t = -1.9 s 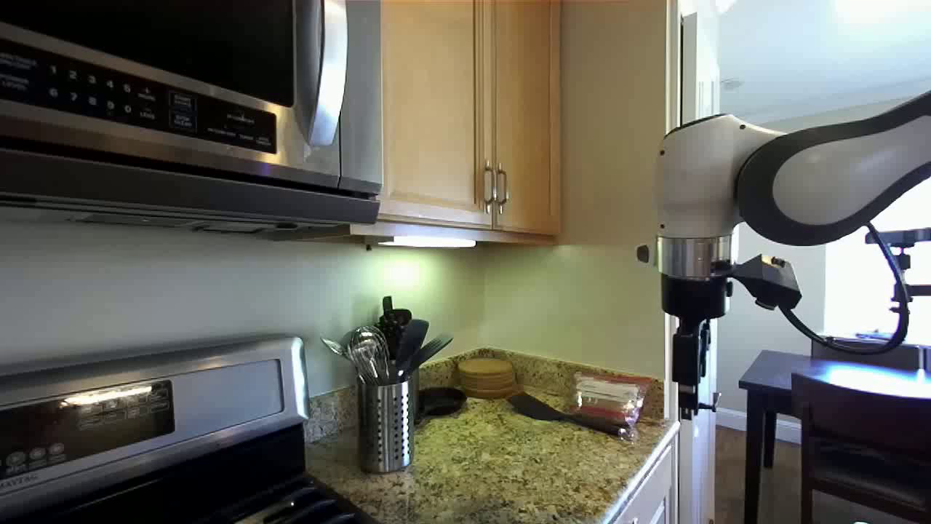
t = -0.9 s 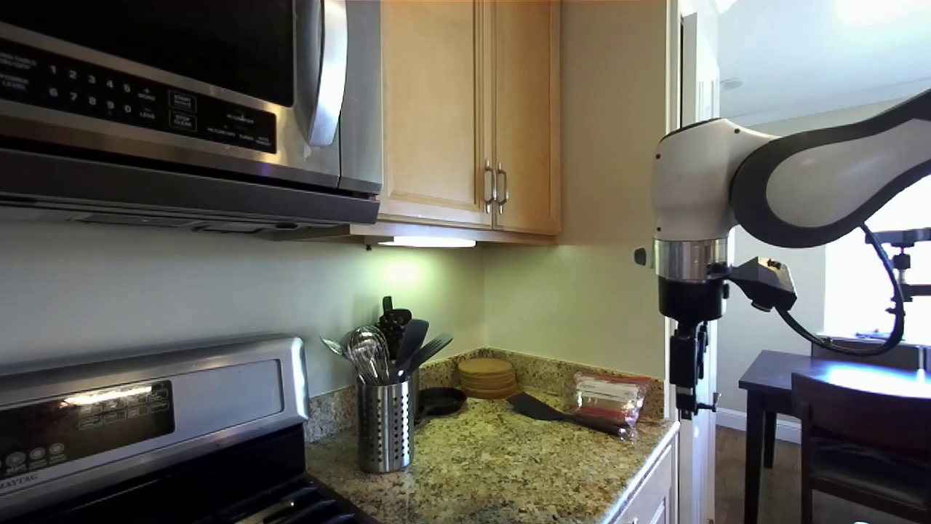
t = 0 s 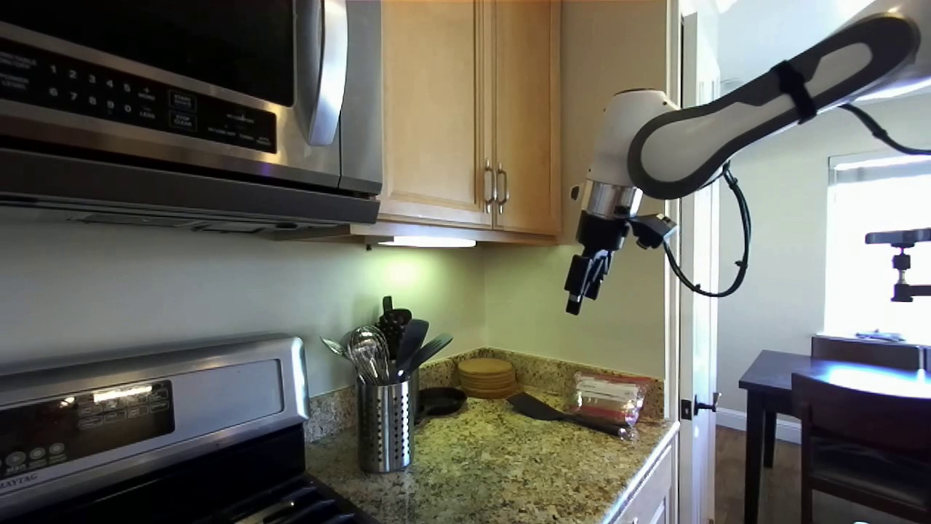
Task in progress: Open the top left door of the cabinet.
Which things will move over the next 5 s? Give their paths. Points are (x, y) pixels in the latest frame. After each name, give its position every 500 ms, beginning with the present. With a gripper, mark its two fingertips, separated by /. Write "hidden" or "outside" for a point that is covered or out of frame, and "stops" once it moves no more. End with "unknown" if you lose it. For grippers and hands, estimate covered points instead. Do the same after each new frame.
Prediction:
gripper: (591, 298)/(574, 313) (571, 284)/(554, 296) (568, 279)/(550, 291) (543, 244)/(519, 251) (522, 221)/(495, 224) (511, 203)/(484, 204) (511, 186)/(485, 187) (499, 189)/(480, 188) (505, 192)/(486, 192) (495, 189)/(488, 189) (494, 190)/(490, 189)

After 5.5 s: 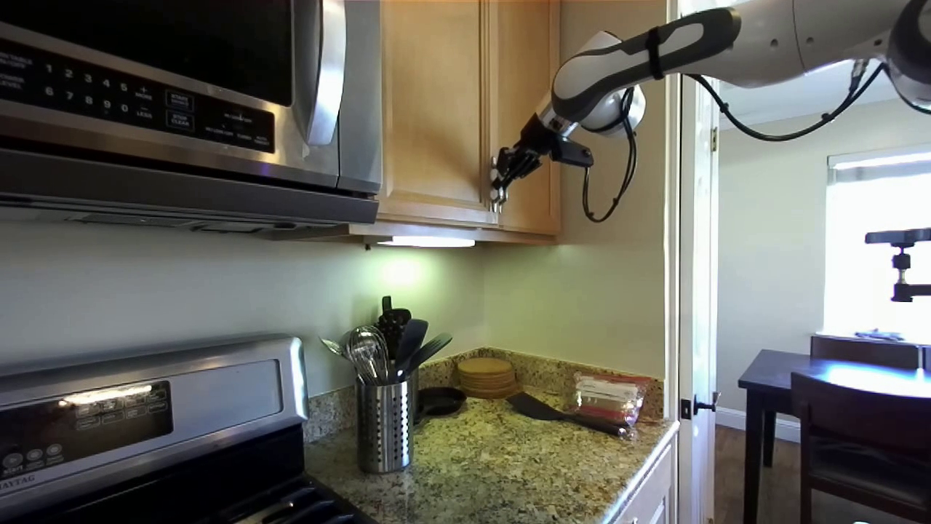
wooden cabinet door with metal handle: (438, 111) (450, 111) (464, 109) (474, 108) stops
gripper: (501, 188)/(496, 188) (522, 183)/(517, 182) (541, 174)/(538, 174) (553, 160)/(550, 160) (555, 152)/(551, 153) (561, 161)/(564, 157) (589, 194)/(595, 191) (608, 228)/(605, 230) (584, 231)/(571, 237) (569, 196)/(552, 199) (560, 193)/(543, 195)

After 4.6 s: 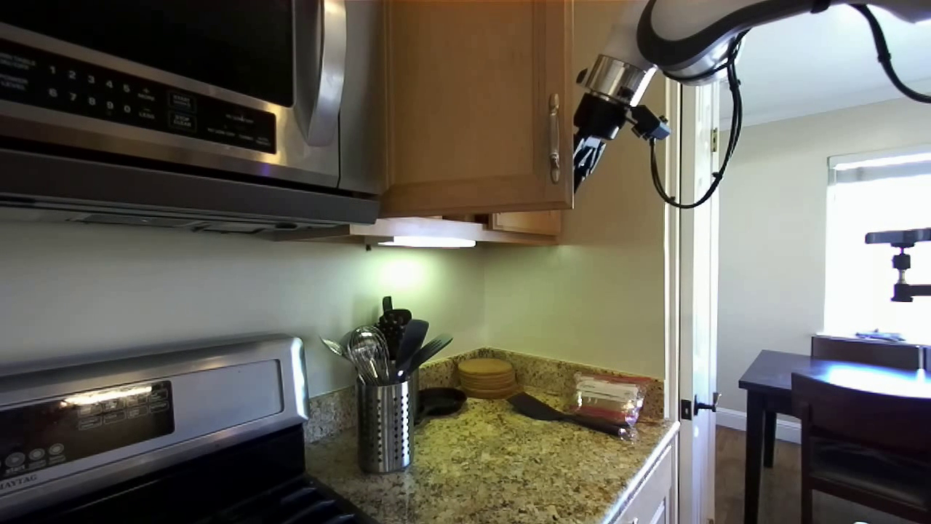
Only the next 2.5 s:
wooden cabinet door with metal handle: (479, 105) (479, 105) (473, 103) (439, 99) stops
gripper: (567, 193)/(550, 196) (558, 193)/(541, 194) (534, 193)/(520, 191) (528, 209)/(517, 209) (574, 286)/(561, 292) (591, 305)/(575, 313)

